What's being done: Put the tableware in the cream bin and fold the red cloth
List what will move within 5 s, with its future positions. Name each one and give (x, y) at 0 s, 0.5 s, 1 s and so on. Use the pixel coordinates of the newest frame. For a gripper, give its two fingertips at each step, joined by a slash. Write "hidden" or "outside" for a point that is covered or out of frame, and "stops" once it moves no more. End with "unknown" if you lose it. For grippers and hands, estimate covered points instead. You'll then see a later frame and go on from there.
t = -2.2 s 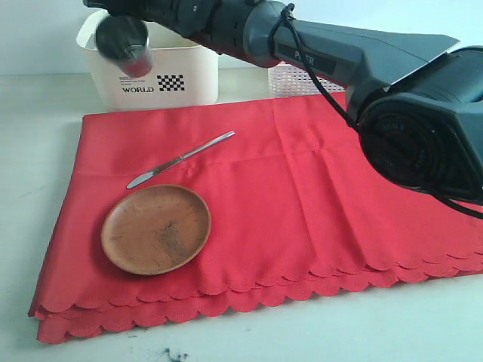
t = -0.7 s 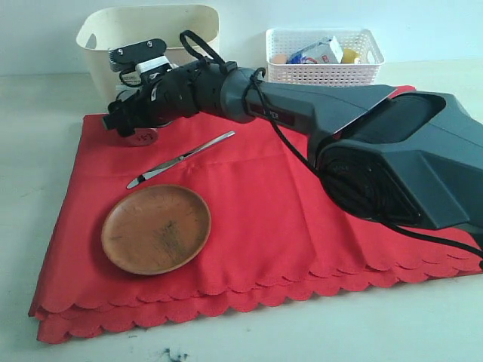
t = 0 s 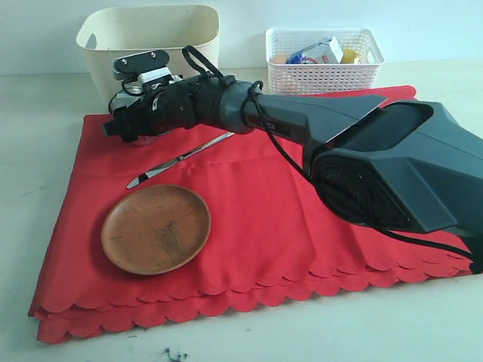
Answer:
steel cup: (138, 115) (115, 25) (123, 29) (141, 37) (162, 47) hidden hidden hidden hidden hidden hidden
brown wooden plate: (156, 229) (156, 229) (156, 229) (156, 229) (156, 229) (156, 229) (156, 229) (153, 231) (150, 242) (144, 241) (140, 176)
robot's right gripper: (121, 126)/(157, 116) (88, 26)/(133, 20) (110, 6)/(152, 7) (106, 2)/(155, 4) (78, 28)/(108, 20) (150, 123)/(150, 123) (187, 191)/(188, 191) (183, 215)/(208, 201) (175, 221)/(191, 210) (177, 209)/(181, 207) (164, 143)/(168, 143)

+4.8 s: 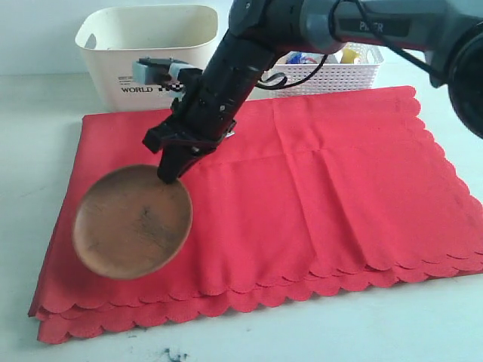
brown wooden plate: (133, 222) (143, 111) (127, 26) (119, 19) (85, 22) (116, 6) (152, 35) (171, 54) stops
robot's right gripper: (163, 177)/(167, 175) (198, 82)/(202, 84) (170, 22)/(173, 25) (167, 23)/(171, 26) (134, 23)/(138, 26) outside outside outside/(113, 2) (163, 97)/(164, 97) (184, 156)/(189, 152) (173, 163)/(191, 132)

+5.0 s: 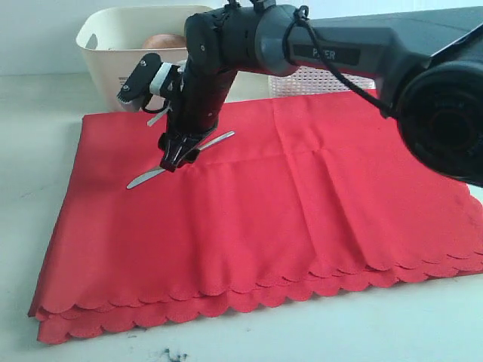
silver table knife: (181, 159) (181, 159) (181, 159) (181, 159) (181, 159) (182, 161) (186, 167) (187, 169) (187, 169) (188, 168) (193, 164)
robot's right gripper: (173, 163)/(191, 132) (182, 174)/(191, 144) (196, 169)/(196, 169) (190, 157)/(190, 157) (174, 165)/(174, 143) (180, 165)/(182, 142) (188, 174)/(191, 158) (189, 165)/(189, 165) (186, 154)/(191, 144) (189, 178)/(199, 159) (197, 167)/(199, 162)

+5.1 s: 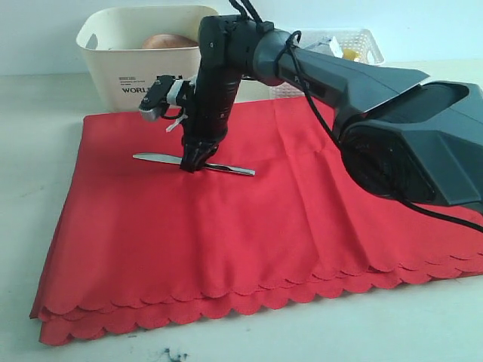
silver table knife: (194, 164) (151, 105) (111, 41) (136, 6) (140, 39) (226, 121) (230, 122) (230, 122) (230, 122) (230, 123) (231, 127)
robot's right gripper: (194, 166)/(196, 162) (157, 132)/(160, 128) (100, 5)/(106, 4) outside outside (82, 3)/(95, 9) (159, 100)/(159, 100) (243, 123)/(249, 116) (223, 128)/(232, 110) (220, 133)/(231, 115) (230, 140)/(232, 135)

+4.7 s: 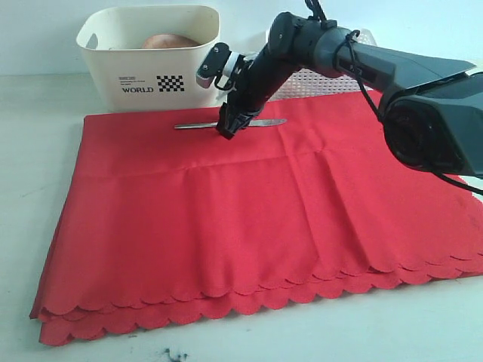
silver table knife: (230, 124) (231, 130) (232, 136) (232, 142) (231, 145) (227, 130) (172, 84) (134, 33) (130, 27) hidden hidden
robot's right gripper: (222, 135)/(230, 120) (233, 138)/(235, 134) (208, 80)/(208, 80) (222, 143)/(239, 124) (219, 154)/(233, 137) (229, 148)/(232, 143) (165, 81)/(170, 78) outside outside outside (93, 29)/(95, 29)

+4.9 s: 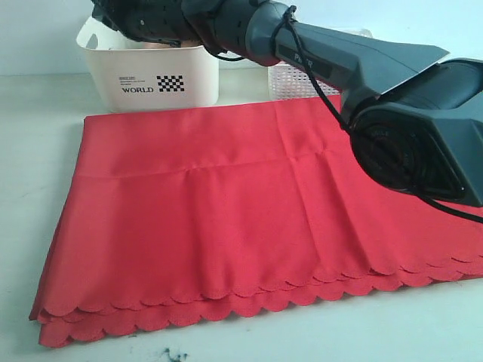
robot's right gripper: (95, 12)/(105, 18) (88, 77)/(88, 77) (77, 92)/(77, 92) (83, 131)/(83, 131) (236, 129)/(236, 129) (393, 218)/(393, 217) (450, 237)/(451, 236) (478, 219)/(478, 219) outside outside outside

